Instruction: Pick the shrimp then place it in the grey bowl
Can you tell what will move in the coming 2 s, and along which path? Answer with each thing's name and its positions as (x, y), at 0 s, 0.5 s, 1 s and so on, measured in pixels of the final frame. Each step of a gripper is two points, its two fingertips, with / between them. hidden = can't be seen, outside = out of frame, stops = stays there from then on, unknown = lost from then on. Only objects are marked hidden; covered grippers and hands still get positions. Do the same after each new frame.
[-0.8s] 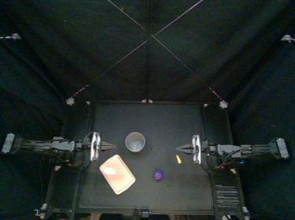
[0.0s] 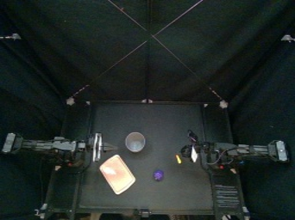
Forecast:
right gripper: (183, 155)/(182, 152) (184, 159)/(180, 154) (182, 163)/(177, 155) stops

